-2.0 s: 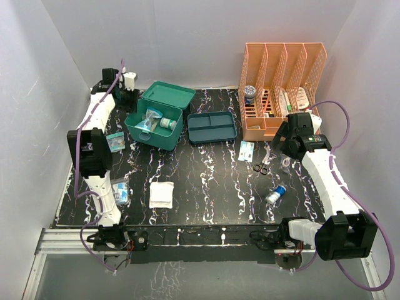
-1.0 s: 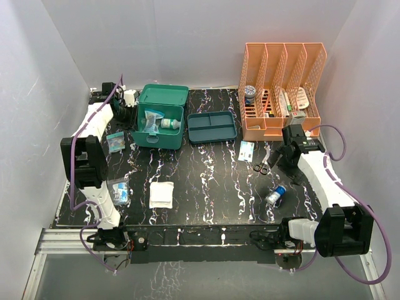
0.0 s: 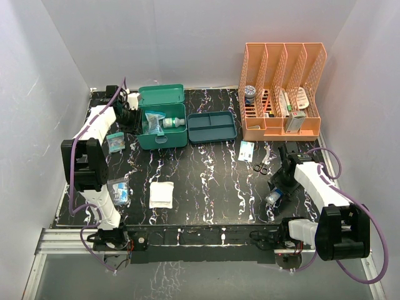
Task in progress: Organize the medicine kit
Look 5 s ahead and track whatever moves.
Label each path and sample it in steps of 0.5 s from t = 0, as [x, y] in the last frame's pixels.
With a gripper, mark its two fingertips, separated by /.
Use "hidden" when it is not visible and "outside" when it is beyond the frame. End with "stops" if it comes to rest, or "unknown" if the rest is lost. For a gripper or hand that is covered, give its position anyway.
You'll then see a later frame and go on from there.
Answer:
white roll with blue label: [276, 194] [276, 194] [276, 187] [277, 175] [270, 155] [222, 120] [192, 107] [173, 115] [181, 131] stops
robot's left gripper: [138, 134]/[143, 134] [138, 134]/[143, 134] [138, 134]/[144, 135] [138, 135]/[144, 135] [139, 136]/[143, 137] [139, 136]/[143, 137] [139, 139]/[143, 140] [139, 139]/[143, 139] [139, 139]/[143, 140] [133, 116]/[142, 118] [100, 124]/[114, 121]
robot's right gripper: [273, 190]/[283, 199] [276, 191]/[282, 196] [275, 192]/[282, 198] [278, 195]/[279, 196] [279, 150]/[280, 151] [225, 121]/[226, 121] [193, 107]/[194, 107] [175, 117]/[176, 117] [175, 123]/[183, 124] [175, 125]/[186, 126] [186, 106]/[204, 109]

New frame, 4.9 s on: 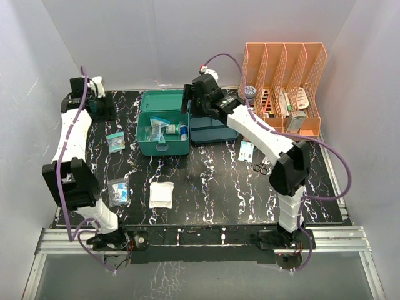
small teal-topped zip bag: [116, 142] [116, 142] [116, 144] [117, 144] [117, 144] [118, 144] [117, 145] [116, 108] [149, 116] [150, 129] [150, 131]
robot's left gripper: [104, 120]/[117, 118] [110, 140]/[121, 136] [112, 146]/[121, 142] [114, 146]/[115, 146] [113, 147]/[115, 146] [112, 149]/[116, 148] [113, 149]/[114, 149] [113, 112]/[114, 112] [149, 116]/[150, 116] [146, 132]/[148, 132] [146, 132]/[148, 132]
robot's right gripper: [183, 109]/[200, 111] [200, 106]/[219, 110] [205, 108]/[224, 112] [209, 111]/[228, 117] [211, 111]/[229, 117] [212, 111]/[231, 117] [216, 110]/[234, 117] [216, 110]/[234, 118] stops

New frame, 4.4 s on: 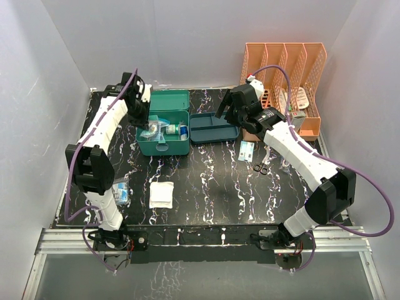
clear bag of blue packets: [119, 192] [119, 192] [119, 192] [119, 192] [119, 192] [119, 192] [119, 192] [119, 189] [126, 174] [139, 148] [152, 125]
robot's left gripper: [146, 129]/[148, 129] [147, 132]/[148, 132] [140, 131]/[152, 131] [108, 130]/[126, 132] [116, 168]/[131, 171] [116, 181]/[127, 190] [118, 190]/[125, 200] [123, 195]/[124, 196] [115, 145]/[116, 145] [142, 114]/[143, 114] [154, 122]/[155, 122]
robot's right gripper: [218, 112]/[236, 119] [219, 111]/[237, 119] [219, 111]/[237, 118] [219, 111]/[241, 119] [219, 117]/[241, 124] [223, 121]/[245, 128] [225, 121]/[248, 129] [227, 121]/[249, 129] [227, 124]/[249, 132] [226, 124]/[249, 132] [230, 121]/[252, 131]

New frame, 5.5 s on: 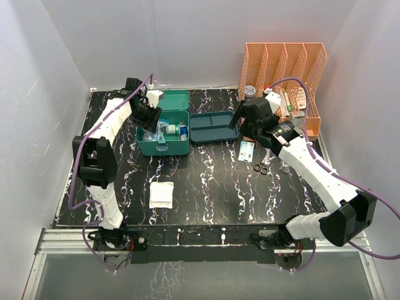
white gauze pack: [161, 195] [161, 195] [161, 195] [161, 195] [162, 189] [165, 172] [169, 150] [165, 124] [154, 125] [153, 133] [152, 134]
robot's left gripper: [148, 129]/[156, 132] [148, 110]/[159, 114] [142, 164]/[149, 178] [145, 177]/[149, 194] [154, 182]/[155, 200] [156, 188]/[156, 193] [162, 145]/[164, 150] [158, 121]/[160, 125] [147, 122]/[148, 126] [147, 134]/[148, 138] [145, 135]/[146, 139]
robot's right gripper: [232, 123]/[255, 132] [232, 123]/[255, 132] [232, 126]/[254, 135] [234, 125]/[256, 136] [238, 127]/[260, 139] stops

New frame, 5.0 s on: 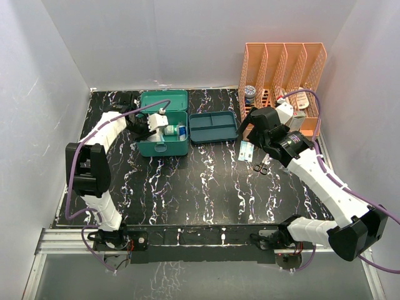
robot's left gripper: [145, 135]/[146, 139] [143, 124]/[146, 135] [149, 117]/[153, 130] [153, 126]/[154, 130] [153, 134]/[155, 139] [157, 98]/[164, 114] [194, 102]/[198, 121] [209, 110]/[211, 128] [211, 120]/[214, 137] [212, 127]/[213, 137] [210, 134]/[210, 136]
robot's right gripper: [241, 128]/[263, 140] [241, 128]/[262, 140] [238, 128]/[259, 140] [238, 128]/[259, 140] [237, 127]/[259, 139] [236, 126]/[258, 137] [264, 103]/[285, 118] [273, 107]/[293, 123] [276, 108]/[297, 125] [277, 110]/[298, 127] [277, 115]/[298, 132]

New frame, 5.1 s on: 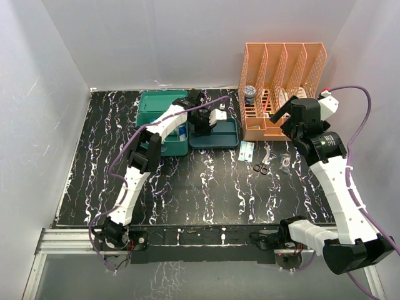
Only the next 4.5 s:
dark teal divided tray: [214, 133] [216, 130] [213, 141] [206, 160] [199, 179] [196, 183] stops
robot's left gripper: [210, 135]/[210, 136] [213, 138]/[213, 139] [215, 137]/[215, 138] [204, 165]/[204, 166] [195, 180]/[195, 181] [191, 185]/[191, 186] [191, 181]/[191, 182] [190, 172]/[190, 189] [196, 154]/[198, 174] [195, 145]/[200, 165]
robot's right gripper: [278, 116]/[299, 133] [280, 115]/[301, 132] [276, 116]/[297, 132] [271, 123]/[293, 137] [266, 133]/[289, 143] [250, 144]/[274, 149] [241, 145]/[264, 149] [240, 151]/[261, 153] [238, 153]/[255, 152] [237, 154]/[252, 154]

